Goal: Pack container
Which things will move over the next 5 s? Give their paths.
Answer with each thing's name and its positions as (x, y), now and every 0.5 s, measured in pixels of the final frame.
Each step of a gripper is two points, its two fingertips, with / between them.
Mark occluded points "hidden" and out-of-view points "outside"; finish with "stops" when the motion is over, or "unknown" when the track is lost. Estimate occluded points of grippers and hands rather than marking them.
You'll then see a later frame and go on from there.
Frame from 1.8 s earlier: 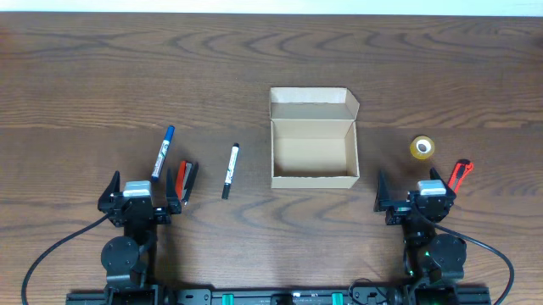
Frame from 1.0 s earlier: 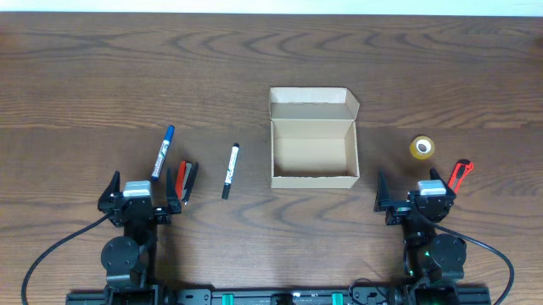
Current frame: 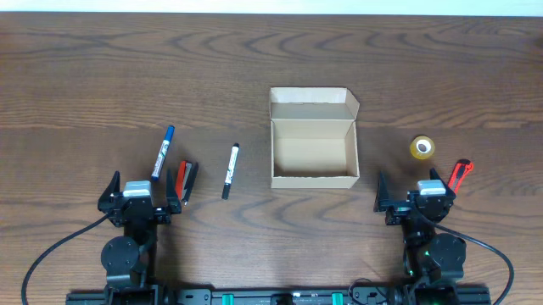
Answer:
robot's right gripper: (382, 173)/(428, 170) (387, 173)/(432, 176) (438, 142)/(486, 159) (454, 128)/(491, 146) (440, 136)/(473, 152) (426, 131)/(458, 144) (422, 136)/(455, 150) (422, 150)/(454, 164) (423, 149)/(455, 164) (430, 149)/(461, 165) (427, 151)/(456, 168)

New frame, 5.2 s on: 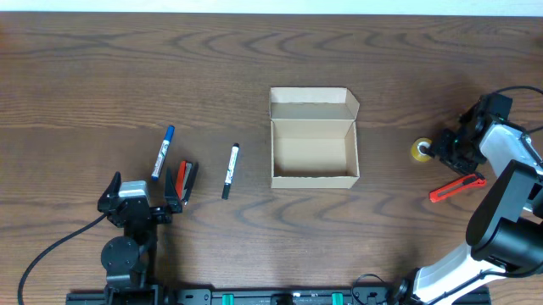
yellow tape roll: (423, 150) (425, 148) (399, 132) (339, 153) (322, 155) (316, 167) stops
robot's right gripper: (430, 153)/(449, 164) (439, 157)/(439, 157) (411, 105)/(411, 105) (335, 144)/(335, 144) (326, 142)/(326, 142) (316, 160)/(316, 160) (313, 171)/(315, 158) (309, 122)/(316, 108) (441, 76)/(467, 87) (464, 154)/(471, 179) (460, 172)/(464, 197)

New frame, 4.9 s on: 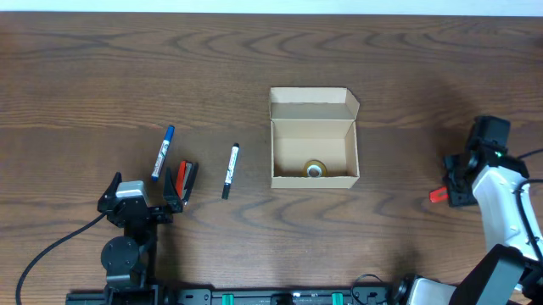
red utility knife: (457, 187) (457, 187) (458, 190) (456, 185) (440, 151) (387, 88) (320, 138) (306, 149) (308, 150) (314, 146) (312, 151)
robot's right gripper: (455, 171)/(459, 197) (460, 178)/(466, 202) (448, 186)/(456, 206) (452, 193)/(453, 196) (445, 156)/(447, 158) (373, 98)/(376, 95) (328, 144)/(329, 141) (312, 154)/(313, 151) (314, 157)/(314, 154) (323, 150)/(324, 148) (321, 152)/(322, 145)

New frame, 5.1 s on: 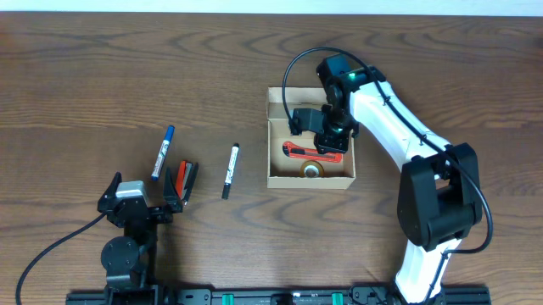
robot's left gripper: (121, 175)/(166, 170) (131, 199)/(171, 189) (132, 164)/(176, 156) (164, 150)/(207, 150) (190, 131)/(234, 148) (208, 143)/(247, 159) (203, 155)/(237, 166) (207, 165)/(241, 174) (208, 177)/(237, 184) (217, 179)/(228, 181) (220, 183)/(222, 184)
robot's right gripper: (320, 152)/(321, 146) (337, 105)/(354, 78) (446, 79)/(475, 75) (467, 82)/(507, 84) (481, 100)/(531, 115) (477, 103)/(525, 119) (476, 103)/(524, 119) (475, 104)/(523, 119) (473, 103)/(520, 118) (473, 104)/(517, 118) (472, 103)/(515, 117)

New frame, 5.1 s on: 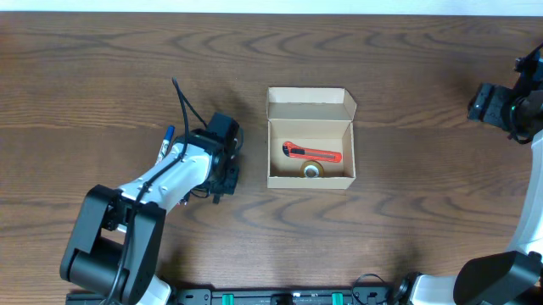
black-capped white marker: (224, 175) (227, 153) hidden hidden hidden hidden hidden (300, 169) stops
robot's left gripper: (218, 187)/(220, 187) (232, 154)/(233, 155) (296, 170)/(296, 171) (306, 143)/(306, 144) (298, 157)/(299, 158) (297, 170)/(297, 171) (292, 164)/(296, 182) (269, 106)/(283, 139) (118, 76)/(169, 98) (129, 129)/(171, 140) (146, 152)/(184, 160)
robot's right gripper: (473, 103)/(514, 117) (539, 129)/outside (540, 130)/outside (539, 130)/outside (539, 129)/outside (538, 129)/outside (537, 129)/outside (537, 128)/outside (536, 127)/outside (530, 124)/outside (529, 124)/outside

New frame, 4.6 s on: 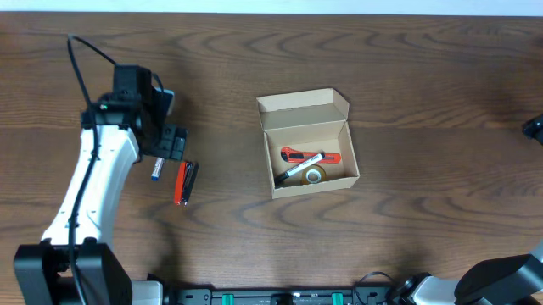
blue-capped white marker: (163, 152) (163, 152) (163, 152) (163, 152) (163, 152) (163, 152) (166, 156) hidden hidden hidden (300, 150)
robot's left gripper: (136, 136)/(177, 146) (146, 153)/(183, 160) (141, 156)/(176, 159) (146, 155)/(177, 157) (150, 154)/(171, 156) (151, 158)/(174, 160) (162, 161)/(164, 161) (179, 122)/(181, 122) (274, 137)/(274, 138) (307, 127)/(307, 129) (297, 145)/(298, 147)

